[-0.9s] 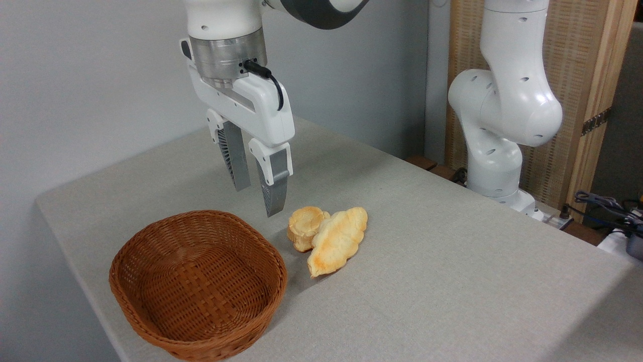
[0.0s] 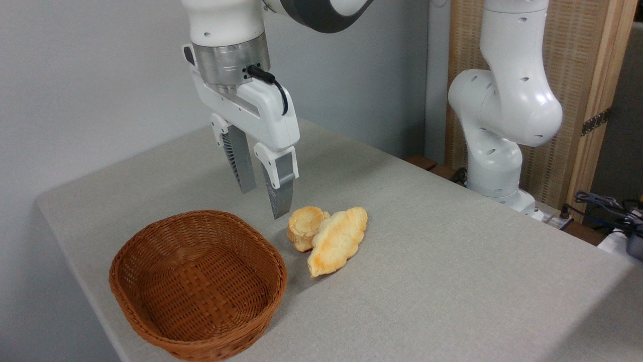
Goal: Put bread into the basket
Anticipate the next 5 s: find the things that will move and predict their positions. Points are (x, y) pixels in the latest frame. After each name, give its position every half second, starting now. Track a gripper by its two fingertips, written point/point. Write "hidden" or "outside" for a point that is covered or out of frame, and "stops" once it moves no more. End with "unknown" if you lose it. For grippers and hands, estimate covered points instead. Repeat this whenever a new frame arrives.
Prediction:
long croissant bread: (339, 240) (339, 240) (339, 240) (339, 241) (340, 242) (342, 243) (344, 243) (325, 233) (278, 227) (237, 238) (202, 269)
robot gripper: (247, 191)/(279, 216) (264, 197)/(297, 222) (298, 215)/(332, 239) (318, 226)/(352, 249) (329, 232)/(358, 251) (334, 236)/(354, 249) (338, 240)/(348, 246) (318, 230)/(329, 236) (272, 223)/(282, 230) (234, 235)/(245, 242) (214, 231)/(236, 252)

